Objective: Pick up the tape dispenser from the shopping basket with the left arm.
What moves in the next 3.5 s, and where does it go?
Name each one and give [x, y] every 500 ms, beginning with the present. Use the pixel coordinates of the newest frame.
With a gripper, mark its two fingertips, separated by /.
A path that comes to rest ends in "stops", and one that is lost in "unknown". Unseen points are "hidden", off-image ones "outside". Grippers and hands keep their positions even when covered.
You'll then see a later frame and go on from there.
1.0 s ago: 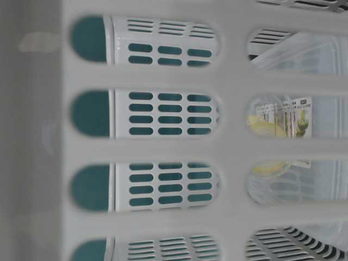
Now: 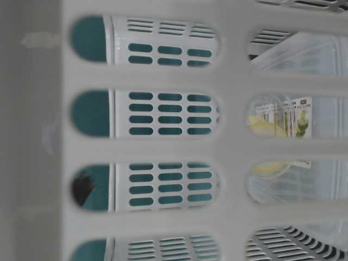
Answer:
clear tape dispenser with yellow tape: [269, 139] [269, 139] [268, 139] [199, 133] [77, 125] [50, 126] [55, 127] [59, 128]
black and white robot gripper: [94, 152]/[92, 186] [196, 144]/[191, 171] [276, 139]/[269, 157] [200, 137]/[199, 150] [75, 129]/[76, 145] [48, 131]/[49, 146] [52, 131]/[53, 147] [57, 132]/[58, 147]

